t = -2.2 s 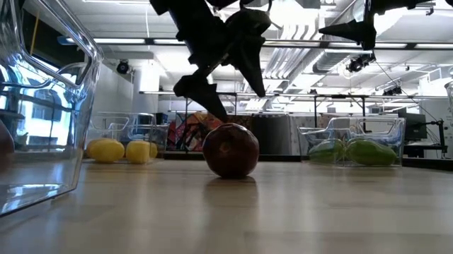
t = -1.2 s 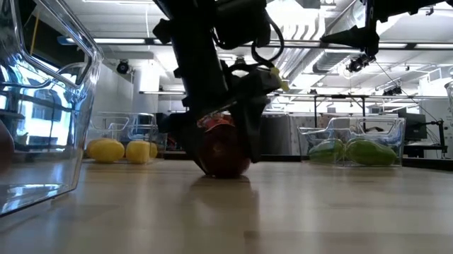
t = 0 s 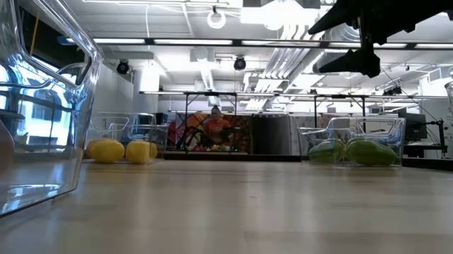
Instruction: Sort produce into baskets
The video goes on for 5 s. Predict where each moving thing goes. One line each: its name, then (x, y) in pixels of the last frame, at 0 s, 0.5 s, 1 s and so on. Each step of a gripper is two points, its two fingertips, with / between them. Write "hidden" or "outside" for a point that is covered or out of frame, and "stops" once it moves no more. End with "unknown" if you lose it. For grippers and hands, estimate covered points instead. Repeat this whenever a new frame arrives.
robot's left gripper: outside outside outside outside (122, 17)/outside (129, 12)/(127, 0) (121, 23)/(121, 23) (119, 44)/(119, 44) (122, 64)/(122, 64) stops
robot's right gripper: (309, 33)/(319, 69) (305, 41)/(317, 75) (305, 41)/(317, 75) (301, 32)/(313, 68) outside/(302, 36) outside/(302, 38) (296, 7)/(305, 48) (296, 7)/(305, 49) outside/(300, 42) outside/(330, 12) (354, 4)/(351, 9)

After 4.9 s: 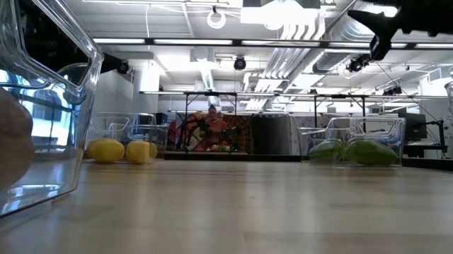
robot's left gripper: (122, 65)/(122, 65) (122, 65)/(122, 65) (122, 65)/(122, 65) (122, 65)/(122, 65) (121, 65)/(121, 65) (119, 61)/(119, 61) (114, 58)/(114, 58) stops
robot's right gripper: outside/(347, 12) (360, 20)/(359, 20) (356, 68)/(356, 68) (357, 61)/(357, 61) (357, 64)/(357, 64) stops

